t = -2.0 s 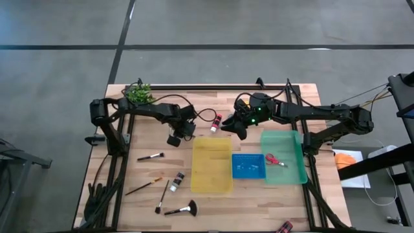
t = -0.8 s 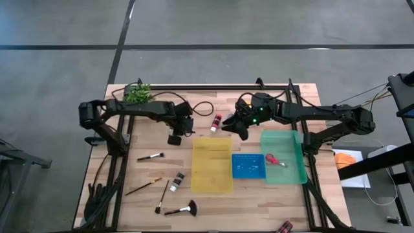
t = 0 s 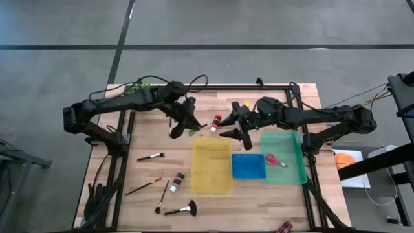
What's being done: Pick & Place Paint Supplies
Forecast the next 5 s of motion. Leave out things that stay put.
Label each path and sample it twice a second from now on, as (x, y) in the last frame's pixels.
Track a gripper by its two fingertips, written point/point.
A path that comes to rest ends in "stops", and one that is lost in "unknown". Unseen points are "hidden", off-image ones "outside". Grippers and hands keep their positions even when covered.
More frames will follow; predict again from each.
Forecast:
green scissors: (197, 129) (199, 138) (200, 139) (201, 140) (202, 142) (205, 142) (234, 149) hidden hidden (272, 168) (271, 170)
robot's left gripper: (200, 127)/(199, 130) (203, 135)/(201, 137) (203, 137)/(201, 139) (203, 139)/(201, 141) (203, 141)/(200, 143) (203, 139)/(201, 141) (197, 134)/(195, 137) (187, 132)/(186, 136) (187, 132)/(186, 136) (188, 132)/(187, 136) (210, 130)/(210, 134)
robot's right gripper: (219, 134)/(218, 126) (218, 132)/(217, 123) (220, 135)/(217, 125) (209, 136)/(206, 127) (205, 138)/(204, 137) (205, 138)/(205, 138) (224, 146)/(224, 146) (266, 147)/(266, 147) (281, 155)/(281, 155) (280, 157)/(283, 154) (279, 158)/(284, 152)

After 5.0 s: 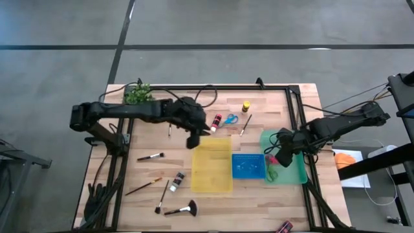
yellow paint bottle: (246, 106) (246, 106) (246, 106) (246, 106) (246, 106) hidden hidden (255, 109) stops
robot's left gripper: (210, 130)/(210, 134) (226, 115)/(228, 120) (231, 110)/(233, 114) (225, 103)/(226, 108) (186, 100)/(188, 105) (165, 101)/(167, 106) stops
robot's right gripper: (279, 158)/(284, 152) (274, 152)/(277, 147) (273, 147)/(276, 142) (264, 143)/(265, 135) (247, 137)/(245, 128) (238, 133)/(237, 126) (235, 128)/(235, 125) (233, 125)/(233, 122) (234, 125)/(233, 123) stops

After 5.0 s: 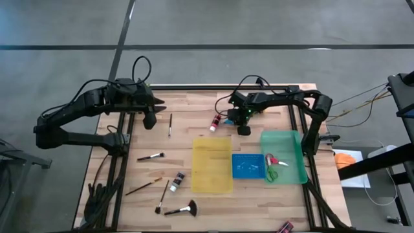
blue scissors: (230, 120) hidden hidden hidden hidden (283, 173) hidden hidden hidden (283, 173) (283, 173)
red paint bottle: (215, 122) (202, 113) (191, 107) (180, 102) (174, 98) (175, 98) (183, 103) (185, 104) (183, 103) (179, 100) (179, 101)
robot's right gripper: (235, 126)/(235, 125) (239, 123)/(239, 123) (264, 135)/(264, 135) (282, 158)/(282, 158) (283, 164)/(286, 159) (274, 161)/(276, 156) (278, 185)/(275, 179) (273, 202)/(270, 196) (298, 225)/(294, 218) outside/(292, 232) outside/(283, 224)

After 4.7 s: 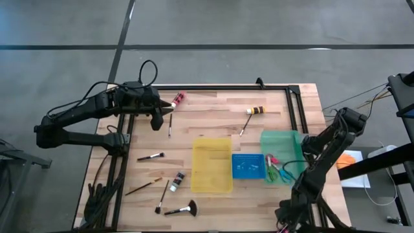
magenta paint bottle: (284, 229) hidden hidden hidden hidden hidden hidden hidden hidden (259, 183) (243, 155)
robot's left gripper: (171, 105)/(173, 110) (171, 106)/(173, 111) (171, 107)/(173, 111) (172, 107)/(174, 111) (172, 108)/(174, 112) (172, 108)/(174, 113) (172, 108)/(174, 113) (172, 108)/(174, 113) (172, 109)/(174, 113) (173, 109)/(174, 114) (173, 113)/(174, 118)
robot's right gripper: outside/(293, 232) outside/(279, 228) (282, 228)/(276, 212) (278, 226)/(273, 210) (272, 224)/(268, 208) (272, 227)/(269, 211) (271, 225)/(269, 215) (271, 221)/(270, 215) (267, 224)/(266, 219) (252, 182)/(253, 178) (236, 146)/(239, 143)

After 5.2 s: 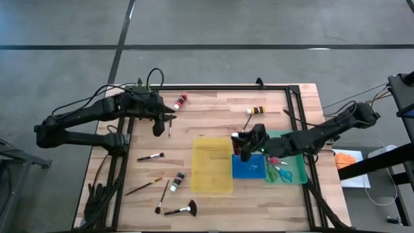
magenta paint bottle: (236, 144) (230, 131) (223, 118) (218, 113) (215, 113) (212, 113) (210, 113) (202, 121) (196, 121) stops
robot's left gripper: (175, 112)/(176, 117) (192, 112)/(192, 117) (207, 109)/(205, 117) (214, 113)/(211, 123) (213, 115)/(210, 125) (213, 114)/(211, 123) (213, 117)/(212, 121) (206, 123)/(205, 128) (194, 120)/(193, 125) (198, 123)/(197, 128) (198, 124)/(197, 128)
robot's right gripper: (232, 137)/(234, 134) (231, 111)/(232, 108) (226, 105)/(226, 100) (213, 108)/(213, 103) (212, 105)/(213, 101) (210, 105)/(210, 101) (207, 107)/(207, 103) (206, 114)/(206, 104) (215, 122)/(215, 107) (205, 126)/(204, 111) (203, 125)/(202, 115)

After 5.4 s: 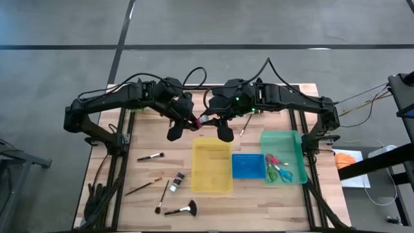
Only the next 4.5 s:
magenta paint bottle: (197, 123) (218, 134) (238, 146) hidden hidden hidden hidden (254, 166) stops
robot's left gripper: (198, 124)/(197, 129) (192, 117)/(190, 130) (182, 102)/(181, 116) (182, 97)/(182, 111) stops
robot's right gripper: (202, 124)/(202, 119) (210, 126)/(209, 121) (236, 142)/(237, 137) (250, 158)/(251, 154) (253, 160)/(255, 156) (255, 161)/(256, 157) (255, 162)/(257, 158) (254, 164)/(256, 157) stops

